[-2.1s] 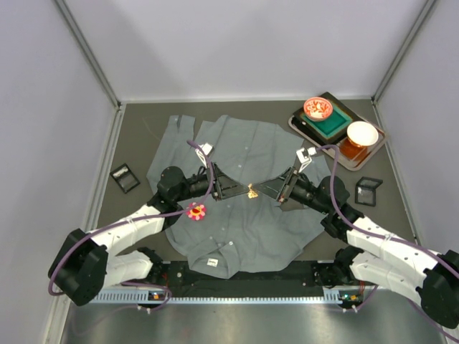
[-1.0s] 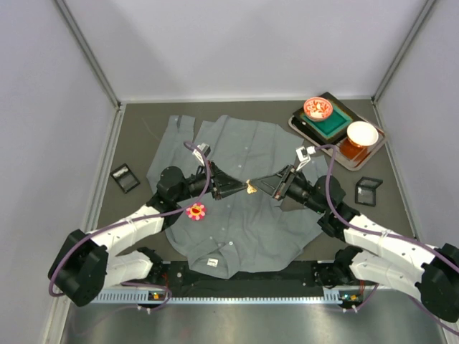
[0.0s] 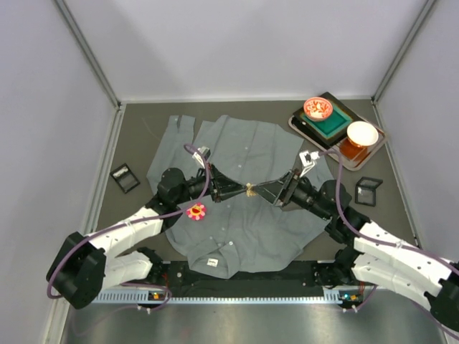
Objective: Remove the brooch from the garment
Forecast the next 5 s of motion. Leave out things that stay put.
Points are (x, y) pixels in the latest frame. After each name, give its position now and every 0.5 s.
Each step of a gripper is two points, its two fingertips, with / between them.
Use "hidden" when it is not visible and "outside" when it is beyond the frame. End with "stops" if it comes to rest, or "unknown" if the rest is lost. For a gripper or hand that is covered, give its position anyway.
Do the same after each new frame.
gold leaf brooch: (250, 190) (245, 193) (240, 197) (241, 197) (241, 197) (245, 193) (286, 180) (335, 181) (355, 192) (364, 193) (368, 192)
robot's left gripper: (247, 187)/(247, 187) (241, 186)/(241, 186) (236, 194)/(236, 194) (237, 193)/(237, 193) (237, 193)/(237, 193) (236, 194)/(238, 187) (228, 191)/(238, 181) (231, 195)/(243, 198) (238, 209)/(251, 220) (235, 210)/(249, 225) (234, 209)/(249, 224)
robot's right gripper: (252, 186)/(259, 184) (250, 211)/(255, 200) (246, 202)/(249, 196) (244, 204)/(245, 200) (242, 200)/(243, 199) (245, 195)/(245, 195) (287, 174)/(287, 174) (337, 184)/(337, 184) (355, 195)/(355, 195) (364, 195)/(364, 195) (367, 196)/(367, 196)

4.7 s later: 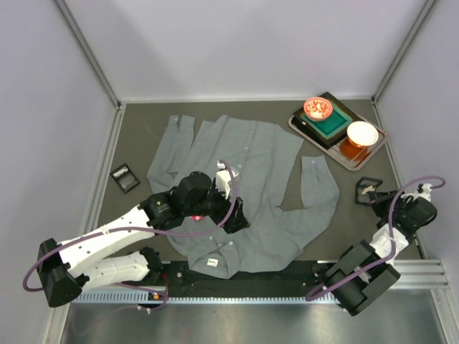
robot's left gripper: (235, 209)/(249, 224) (234, 210)/(249, 224) (234, 210)/(248, 225) (235, 212)/(248, 226) (235, 212)/(249, 227) (235, 212)/(249, 227) (235, 212)/(249, 227) (221, 199)/(238, 204) (183, 207)/(197, 195) (187, 221)/(192, 213) (190, 215)/(190, 215)
robot's right gripper: (369, 193)/(369, 193) (368, 195)/(368, 195) (368, 195)/(368, 195) (368, 195)/(368, 195) (367, 194)/(367, 194) (367, 193)/(368, 198) (370, 195)/(373, 203) (350, 175)/(359, 182) (261, 189)/(273, 183) (205, 214)/(211, 202) (197, 217)/(202, 206)

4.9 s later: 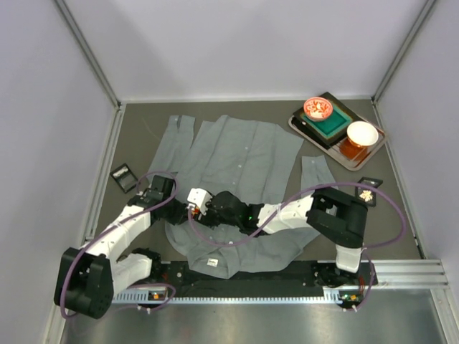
robot's left gripper: (190, 216)/(190, 215) (190, 211)/(190, 211) (184, 207)/(185, 206) (174, 213)/(178, 206) (174, 214)/(178, 207) (176, 216)/(180, 209) (181, 213)/(185, 207) (180, 216)/(188, 205) (183, 220)/(189, 210) (190, 216)/(194, 210) (190, 209)/(190, 209)
robot's right gripper: (198, 217)/(202, 205) (193, 217)/(197, 205) (191, 217)/(196, 205) (191, 217)/(194, 210) (187, 218)/(192, 208) (191, 210)/(191, 210) (196, 210)/(196, 210) (195, 208)/(195, 208) (197, 209)/(206, 203) (207, 210)/(214, 206) (204, 211)/(206, 210)

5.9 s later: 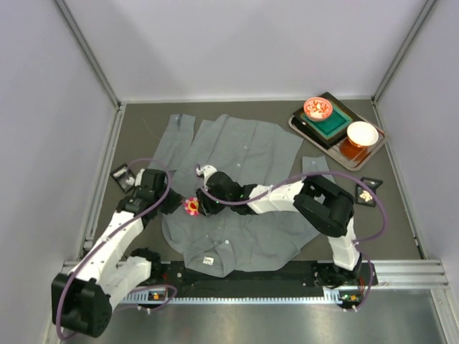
pink flower brooch: (192, 206) hidden hidden hidden hidden (195, 204) (197, 205) (198, 205) (204, 209) stops
robot's left gripper: (180, 202)/(183, 198) (156, 210)/(164, 196) (155, 215)/(163, 201) (159, 218)/(167, 205) (167, 217)/(175, 204) (177, 211)/(181, 205) (188, 207)/(190, 205) (194, 207)/(195, 205) (201, 206)/(202, 205) (202, 205)/(203, 204) (198, 208)/(199, 207)
robot's right gripper: (199, 211)/(205, 207) (178, 208)/(188, 199) (187, 212)/(198, 204) (188, 212)/(197, 205) (191, 208)/(196, 204) (195, 208)/(200, 206) (198, 209)/(201, 208) (198, 209)/(202, 208) (201, 211)/(208, 209) (205, 210)/(212, 209) (210, 213)/(212, 213)

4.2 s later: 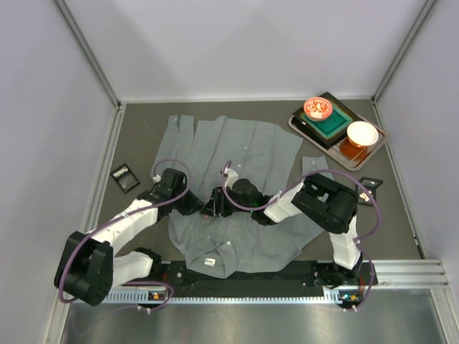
robot's left gripper: (203, 206)/(204, 205) (202, 207)/(203, 206) (197, 208)/(198, 207) (197, 216)/(197, 216) (197, 217)/(197, 217) (198, 217)/(198, 217) (198, 217)/(198, 217) (199, 218)/(199, 218) (200, 215)/(201, 214) stops
robot's right gripper: (201, 211)/(209, 209) (209, 212)/(212, 211) (210, 213)/(211, 213) (207, 215)/(210, 214) (209, 211)/(216, 210) (206, 204)/(210, 203) (207, 209)/(207, 209) (207, 211)/(208, 211) (212, 217)/(213, 218) stops

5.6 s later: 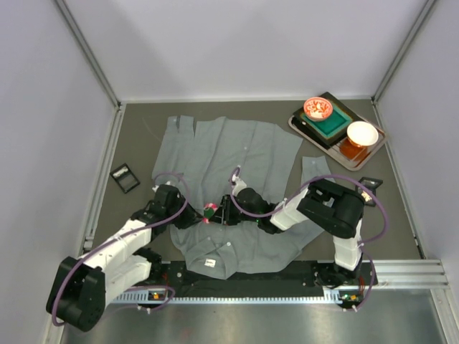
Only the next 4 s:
robot's left gripper: (200, 219)/(202, 217) (197, 212)/(199, 210) (194, 211)/(196, 209) (194, 211)/(196, 209) (195, 217)/(198, 215) (191, 217)/(196, 211) (191, 214)/(199, 205) (192, 213)/(197, 207) (190, 222)/(196, 214)
robot's right gripper: (210, 219)/(213, 219) (207, 214)/(212, 215) (204, 212)/(210, 214) (205, 212)/(208, 213) (205, 213)/(207, 213) (202, 215)/(203, 214) (203, 210)/(210, 208) (210, 205)/(219, 202) (206, 211)/(212, 209)

